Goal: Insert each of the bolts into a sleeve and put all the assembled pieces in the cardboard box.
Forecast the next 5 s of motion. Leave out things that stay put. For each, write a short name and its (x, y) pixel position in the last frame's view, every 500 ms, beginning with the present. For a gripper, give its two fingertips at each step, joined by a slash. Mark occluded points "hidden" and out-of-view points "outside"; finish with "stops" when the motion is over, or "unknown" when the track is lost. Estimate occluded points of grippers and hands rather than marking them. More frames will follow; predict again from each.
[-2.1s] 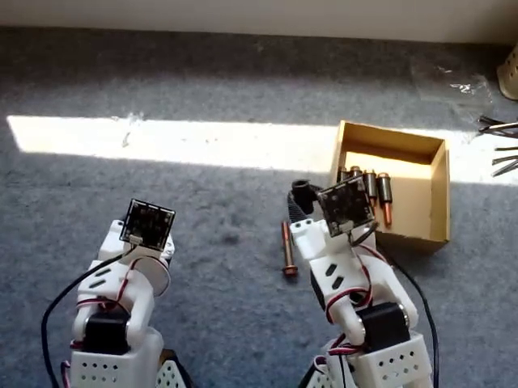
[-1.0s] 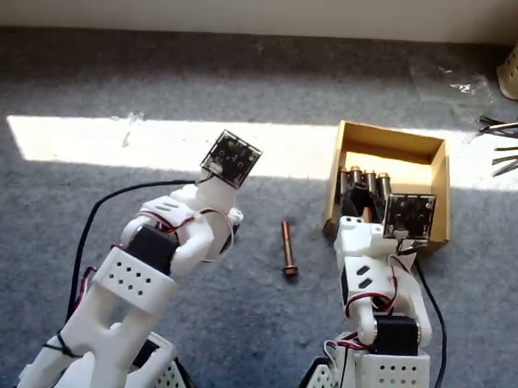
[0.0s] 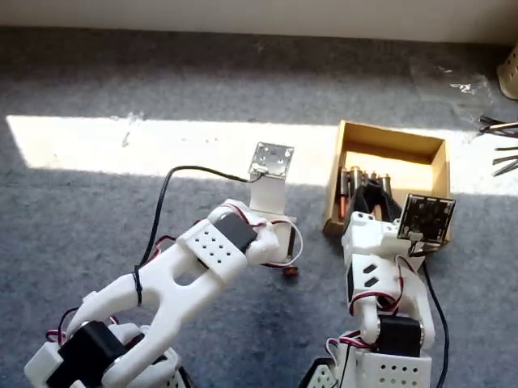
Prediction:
copper-coloured bolt: (288, 249) (288, 249) (288, 249) (288, 249) (287, 250) (280, 250) (270, 247) (262, 246) (233, 238) (199, 219) (194, 214)
black sleeve: (372, 194) (378, 194) (383, 193) stops
left gripper: (265, 234)/(288, 237) (265, 242)/(290, 243) (265, 249)/(292, 250) (271, 254)/(295, 255) (278, 258)/(294, 258) (274, 256)/(284, 257) (263, 251)/(273, 255) (254, 249)/(263, 255) (223, 237)/(229, 246) (188, 214)/(190, 225) (182, 208)/(183, 221)

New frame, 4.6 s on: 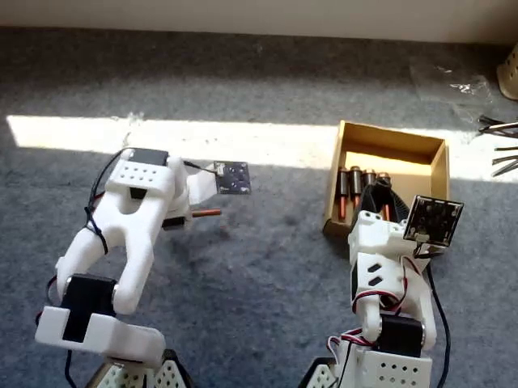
left gripper: (181, 209)/(182, 220) (182, 207)/(183, 221) (183, 206)/(183, 221) (185, 204)/(184, 222) (180, 172)/(187, 193) (164, 167)/(189, 171) (171, 196)/(192, 192) (177, 219)/(197, 204) (178, 221)/(196, 205) (178, 222)/(194, 207) (179, 224)/(193, 211)

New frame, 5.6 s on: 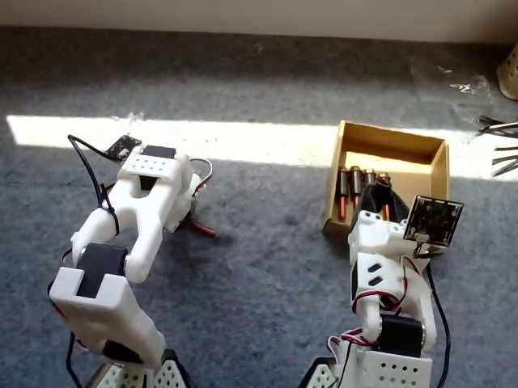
copper-coloured bolt: (190, 223) (194, 228) (177, 231) (180, 222) (176, 203) (172, 180) hidden hidden hidden (202, 153) (197, 148)
black sleeve: (383, 193) (383, 193) (373, 194) (299, 212) (275, 223) (258, 233) (249, 211) (231, 223) (230, 222) (229, 220) (236, 207)
left gripper: (180, 226)/(191, 215) (180, 227)/(187, 217) (171, 221)/(182, 219) (175, 209)/(185, 210) (173, 189)/(184, 192) (172, 163)/(184, 168) (171, 149)/(183, 152) (168, 141)/(183, 145) (182, 144)/(198, 148) (191, 144)/(210, 148) (186, 140)/(207, 143)
right gripper: (372, 187)/(392, 190) (372, 187)/(392, 190) (362, 188)/(383, 188) (288, 211)/(308, 203) (264, 224)/(281, 214) (248, 234)/(265, 221) (238, 209)/(257, 200) (219, 221)/(237, 211) (218, 221)/(237, 210) (217, 218)/(236, 208) (225, 205)/(244, 194)

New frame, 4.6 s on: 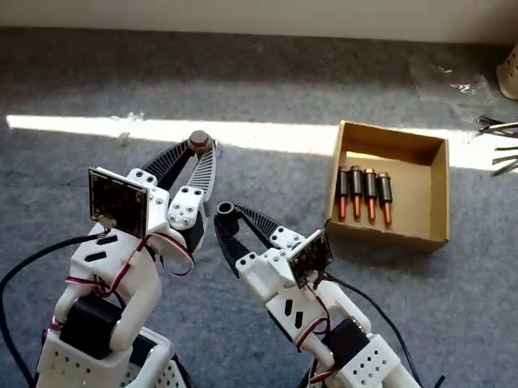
copper-coloured bolt: (201, 151) (196, 147) (223, 158) (226, 160) (229, 162) (231, 163) (239, 167) (240, 174) (245, 179) (247, 182) (252, 192)
black sleeve: (229, 218) (238, 204) (239, 205) (240, 204) (241, 203) (242, 203) (249, 195) stops
left gripper: (190, 142)/(210, 145) (185, 140)/(206, 142) (213, 151)/(234, 154) (216, 152)/(237, 156) (219, 153)/(239, 158) (223, 154)/(242, 159) (229, 158)/(249, 162) (231, 166)/(251, 170) (236, 168)/(256, 173) (239, 164)/(265, 174) (244, 168)/(281, 184)
right gripper: (217, 217)/(236, 206) (227, 202)/(246, 192) (227, 204)/(245, 192) (229, 203)/(247, 192) (230, 202)/(248, 191) (231, 201)/(249, 191) (238, 192)/(257, 182) (238, 193)/(258, 183) stops

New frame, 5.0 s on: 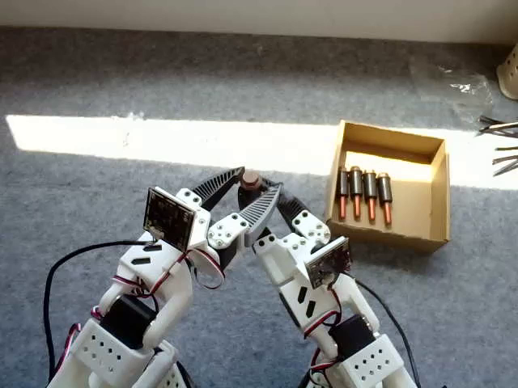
copper-coloured bolt: (252, 192) (253, 195) (297, 205) (330, 197) (367, 182) (397, 170) (403, 178) (401, 197) (399, 203) stops
black sleeve: (252, 196) (253, 196) (298, 208) (330, 198) (367, 181) (394, 165) hidden (401, 192) (399, 193) (399, 193) hidden
left gripper: (244, 168)/(281, 184) (223, 141)/(265, 154) (170, 152)/(196, 154) (146, 177)/(159, 178) (125, 194)/(130, 193) (116, 196)/(122, 195) (119, 195)/(125, 194) (120, 195)/(125, 194) (120, 195)/(125, 195) (126, 194)/(131, 193) (127, 186)/(132, 185)
right gripper: (241, 193)/(262, 183) (242, 194)/(262, 184) (287, 203)/(307, 197) (318, 194)/(340, 190) (356, 178)/(378, 176) (387, 164)/(406, 165) (394, 170)/(412, 172) (392, 186)/(411, 188) (394, 178)/(417, 181) (393, 150)/(417, 154) (389, 126)/(411, 128)

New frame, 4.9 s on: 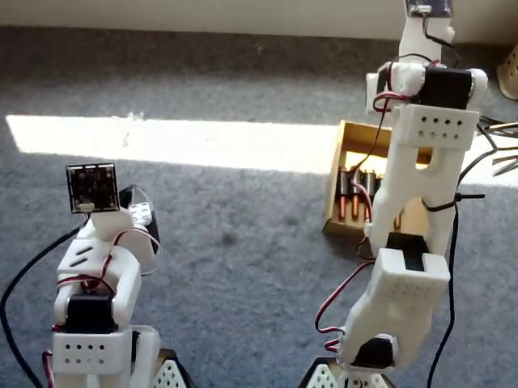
left gripper: (129, 187)/(135, 186) (116, 182)/(121, 182) (116, 197)/(122, 196) (116, 212)/(122, 211) (127, 225)/(133, 225) (142, 240)/(147, 240) (143, 257)/(149, 257) (144, 264)/(150, 264) (144, 265)/(150, 265) stops
right gripper: (390, 129)/(413, 132) (387, 111)/(401, 112) (384, 123)/(395, 123) (380, 134)/(389, 133) (375, 176)/(383, 175) (366, 229)/(374, 228) (351, 238)/(357, 237) (338, 258)/(345, 256) (337, 270)/(344, 269) (339, 280)/(345, 279) (350, 284)/(357, 284)

